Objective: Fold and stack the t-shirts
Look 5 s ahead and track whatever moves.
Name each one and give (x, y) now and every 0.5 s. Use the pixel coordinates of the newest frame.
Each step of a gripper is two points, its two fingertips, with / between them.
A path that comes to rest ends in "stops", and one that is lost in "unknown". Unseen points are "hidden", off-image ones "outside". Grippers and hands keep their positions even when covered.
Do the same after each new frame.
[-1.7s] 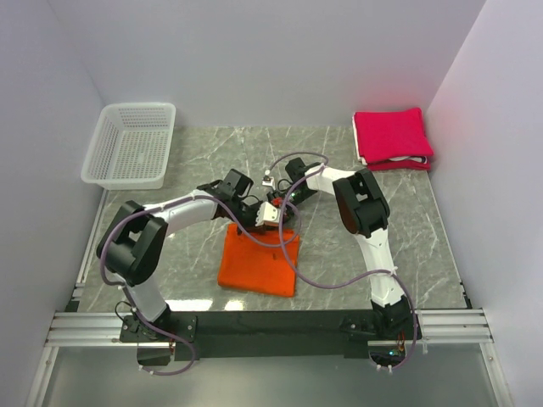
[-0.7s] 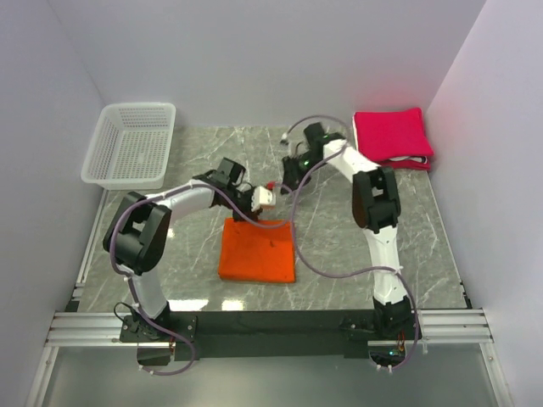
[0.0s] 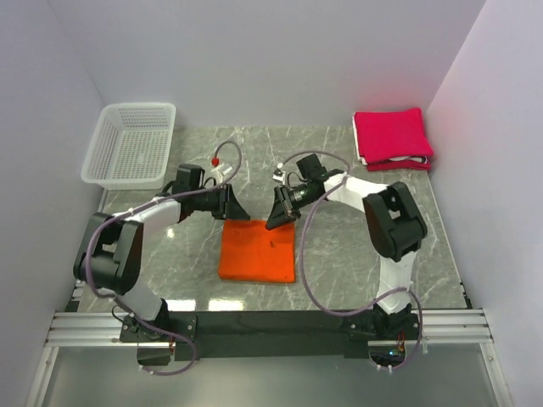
folded orange t-shirt: (257, 250) (262, 235) (264, 229) (264, 227) (266, 218) stops
robot's left gripper: (247, 218)/(250, 218) (249, 209)/(250, 208) (249, 195)/(250, 194) (253, 215)/(254, 213) (255, 209)/(256, 208) (252, 223)/(253, 222) (258, 225)/(260, 225) (247, 234)/(249, 232) (266, 207)/(270, 215) (288, 236)/(288, 246) (290, 243)/(290, 244)
robot's right gripper: (266, 227)/(267, 228) (276, 208)/(276, 209) (275, 200)/(277, 201) (269, 218)/(270, 220) (272, 216)/(273, 217) (276, 227)/(277, 228) (271, 241)/(272, 242) (282, 243)/(283, 244) (301, 212)/(312, 211) (319, 218)/(333, 225) (313, 219)/(327, 231)

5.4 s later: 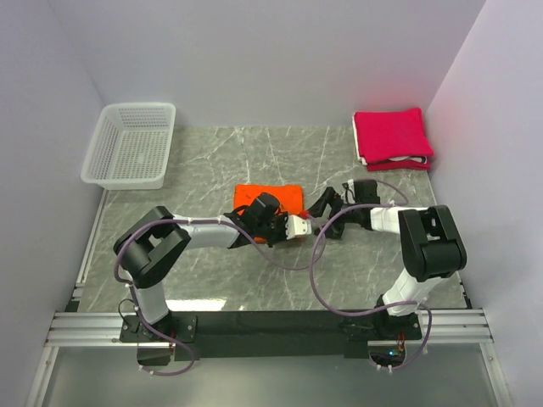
folded orange t-shirt: (268, 214) (271, 211) (272, 210) (274, 209) (279, 211) (311, 173) (343, 144) (358, 133) (365, 127) (374, 121) (382, 123)
robot's left gripper: (292, 236)/(292, 236) (296, 225)/(296, 225) (299, 219)/(299, 219) (300, 218)/(300, 218) (296, 210)/(297, 214) (249, 179)/(264, 193) (241, 185)/(257, 199) (239, 188)/(255, 202) (240, 188)/(256, 203) (241, 193)/(256, 207) (243, 193)/(258, 208)
robot's right gripper: (302, 215)/(314, 231) (293, 210)/(303, 229) (288, 199)/(295, 214) (288, 194)/(293, 205) (292, 195)/(292, 195) (316, 157)/(316, 157) (353, 120)/(353, 120) (360, 111)/(360, 111) (370, 101)/(370, 101) (377, 97)/(377, 97) (394, 97)/(394, 97)

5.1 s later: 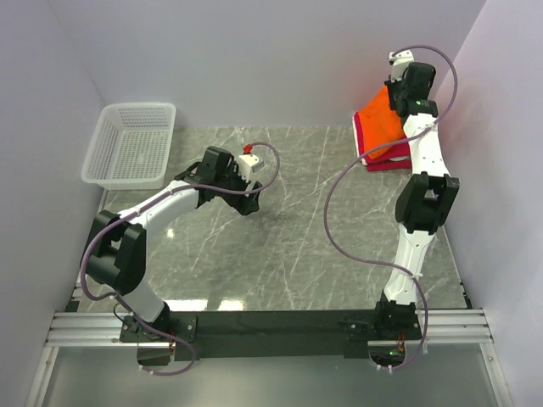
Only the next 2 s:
folded orange t-shirt: (384, 124) (387, 128) (391, 131) stops
robot's left gripper: (243, 194)/(258, 209) (247, 189)/(263, 205) (246, 186)/(263, 201) (231, 175)/(251, 188) (207, 167)/(229, 176)
robot's right gripper: (396, 97)/(396, 97) (402, 106)/(402, 106) (410, 100)/(426, 96) (407, 97)/(432, 92) (360, 134)/(386, 131)

